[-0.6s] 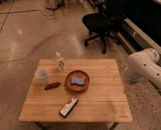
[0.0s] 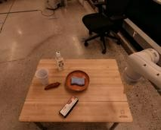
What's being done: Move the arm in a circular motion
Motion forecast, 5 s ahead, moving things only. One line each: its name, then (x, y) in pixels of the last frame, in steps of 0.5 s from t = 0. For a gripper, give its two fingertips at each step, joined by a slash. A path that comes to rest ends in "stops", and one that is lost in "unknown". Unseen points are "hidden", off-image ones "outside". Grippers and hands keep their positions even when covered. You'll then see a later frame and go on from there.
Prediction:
robot gripper: (122, 81)/(125, 93) (122, 81)/(125, 93) (122, 81)/(125, 93) (120, 80)/(123, 92) (110, 76)/(114, 87) (100, 71)/(105, 82) (94, 75)/(101, 86) (89, 86)/(100, 98) (85, 97)/(99, 110) (101, 79)/(110, 91) (102, 66)/(108, 78)

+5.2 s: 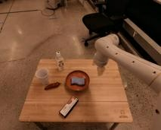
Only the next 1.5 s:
robot gripper: (93, 65)/(99, 76) (72, 78)/(81, 87) (63, 93)/(77, 103) (83, 98)/(98, 109)

